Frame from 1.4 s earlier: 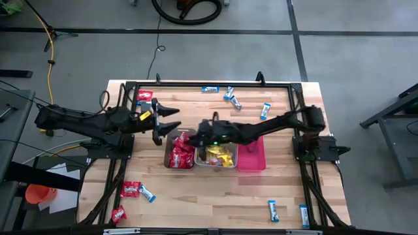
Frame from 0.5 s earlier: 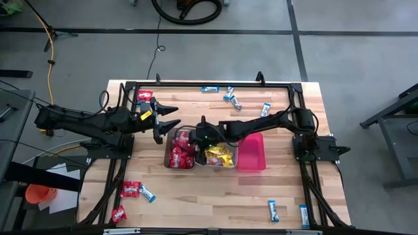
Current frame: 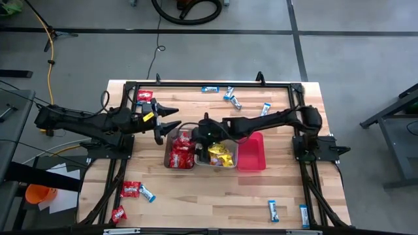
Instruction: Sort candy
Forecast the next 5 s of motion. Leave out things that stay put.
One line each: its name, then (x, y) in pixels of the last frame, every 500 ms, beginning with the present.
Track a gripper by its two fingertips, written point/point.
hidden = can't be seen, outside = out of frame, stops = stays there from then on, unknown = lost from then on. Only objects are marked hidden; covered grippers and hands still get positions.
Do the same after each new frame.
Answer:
red candy packet: (131, 189) (131, 189) (131, 189) (131, 189) (131, 189) (138, 186) (154, 176) (184, 146) (184, 149) stops
robot's left gripper: (179, 111)/(181, 121) (180, 115)/(182, 125) (157, 157)/(159, 167) (133, 183)/(136, 193) (131, 181)/(132, 192) (131, 188)/(131, 189) (159, 173)/(159, 173) (183, 139)/(183, 140) (182, 136)/(183, 141) (185, 114)/(188, 125) (190, 107)/(192, 118)
robot's right gripper: (191, 153)/(191, 142) (229, 128)/(233, 117) (245, 125)/(251, 118) (245, 126)/(251, 118) (245, 125)/(251, 118) (245, 125)/(251, 118) (245, 125)/(251, 118) (245, 125)/(251, 118) (245, 125)/(251, 118) (240, 123)/(244, 116) (239, 122)/(240, 112)

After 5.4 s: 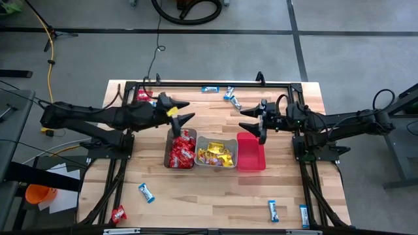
red candy packet: (184, 139) (184, 139) (184, 139) (184, 139) (184, 139) (184, 139) (183, 144) (182, 152) stops
red candy packet: (184, 152) (184, 152) (184, 152) (184, 152) (184, 152) (184, 152) (183, 157) (182, 164) stops
red candy packet: (144, 95) (144, 95) (144, 95) (144, 95) (145, 97) (146, 99) hidden (163, 133) stops
dark gray plastic tub: (180, 149) (180, 149) (180, 149) (180, 149) (180, 149) (180, 149) (180, 154) (180, 163) stops
robot's left gripper: (190, 103)/(194, 113) (158, 88)/(167, 92) (146, 89)/(154, 89) (147, 90)/(147, 90) (145, 96)/(145, 96) (157, 100)/(157, 100) (163, 120)/(163, 120) (157, 126)/(157, 126) (167, 122)/(167, 122) (158, 121)/(162, 123) (157, 124)/(166, 127)
robot's right gripper: (239, 123)/(240, 113) (241, 103)/(246, 95) (244, 92)/(251, 86) (245, 95)/(251, 87) (245, 99)/(251, 91) (245, 101)/(249, 92) (244, 102)/(249, 93) (244, 104)/(248, 96) (244, 99)/(248, 96) (244, 99)/(248, 97) (245, 106)/(249, 103)

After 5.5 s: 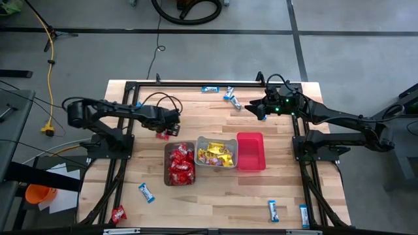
red candy packet: (163, 133) (170, 119) (175, 124) (179, 142) (181, 152) (182, 153) stops
robot's left gripper: (159, 128)/(169, 131) (168, 122)/(169, 123) (183, 124)/(183, 124) (185, 149)/(185, 149) (181, 148)/(181, 151) (178, 151)/(179, 159) (185, 144)/(185, 153) (191, 114)/(193, 122) (182, 150)/(181, 158) (140, 184)/(139, 193) (121, 204)/(125, 212)
robot's right gripper: (245, 107)/(249, 103) (245, 107)/(249, 103) (245, 107)/(249, 103) (245, 107)/(249, 103) (245, 107)/(249, 103) (245, 107)/(249, 103) (244, 112)/(245, 107) (250, 118)/(245, 109) (244, 124)/(245, 116) (235, 137)/(236, 130) (234, 144)/(235, 134)

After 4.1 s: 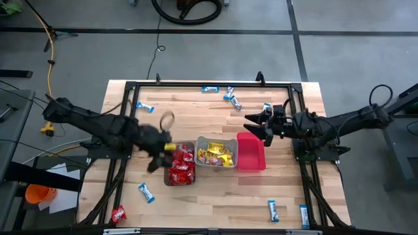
red candy packet: (118, 214) (118, 214) (118, 214) (118, 215) (117, 217) hidden hidden (182, 151) (179, 154) (175, 158) (174, 157)
robot's left gripper: (175, 158)/(174, 167) (137, 186)/(137, 195) (120, 207)/(124, 215) (119, 208)/(122, 216) (116, 210)/(117, 219) (142, 212)/(142, 213) (181, 146)/(181, 146) (186, 150)/(186, 151) (181, 150)/(181, 156) (180, 142)/(181, 152) (182, 115)/(183, 125)
robot's right gripper: (244, 125)/(245, 117) (234, 139)/(236, 131) (234, 144)/(235, 135) (234, 149)/(235, 139) (235, 150)/(235, 140) (235, 150)/(236, 140) (235, 147)/(234, 139) (236, 146)/(234, 138) (236, 145)/(234, 137) (238, 140)/(235, 132) (239, 121)/(240, 108)

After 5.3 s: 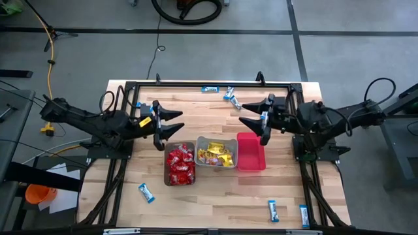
blue and white candy bar: (265, 111) hidden hidden hidden (265, 113) (254, 107) (250, 134) hidden hidden (248, 150) (248, 150)
robot's left gripper: (183, 113)/(184, 123) (183, 112)/(185, 121) (185, 120)/(187, 130) (184, 114)/(186, 123) (183, 110)/(185, 119) (165, 101)/(165, 110) (173, 114)/(174, 123) (176, 114)/(176, 122) (174, 110)/(176, 117) stops
robot's right gripper: (240, 118)/(242, 106) (244, 117)/(254, 116) (259, 105)/(270, 105) (261, 108)/(271, 109) (263, 115)/(267, 115) (253, 104)/(254, 104) (247, 133)/(247, 133) (249, 148)/(251, 148) (248, 157)/(256, 154) (242, 166)/(245, 160) (245, 172)/(247, 164)

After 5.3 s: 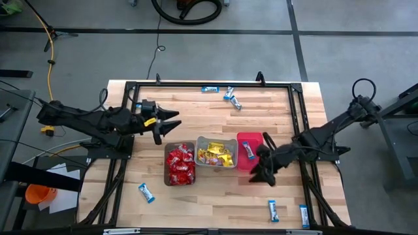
blue and white candy bar: (273, 211) (273, 211) (270, 206) (267, 202) (264, 198) (256, 183) (248, 169) (242, 157) stops
robot's left gripper: (179, 113)/(181, 121) (192, 120)/(194, 129) (196, 125)/(199, 133) (197, 126)/(199, 135) (183, 111)/(183, 121) (178, 108)/(178, 118) (179, 109)/(179, 118) (179, 110)/(179, 119) (182, 115)/(183, 125) (200, 117)/(201, 126) (202, 112)/(204, 120)
robot's right gripper: (249, 181)/(250, 174) (276, 213)/(280, 210) (271, 213)/(277, 211) (271, 210)/(277, 208) (265, 200)/(265, 200) (249, 156)/(249, 156) (247, 151)/(249, 150) (244, 155)/(250, 148) (223, 136)/(228, 128) (221, 133)/(221, 123) (229, 120)/(229, 110)

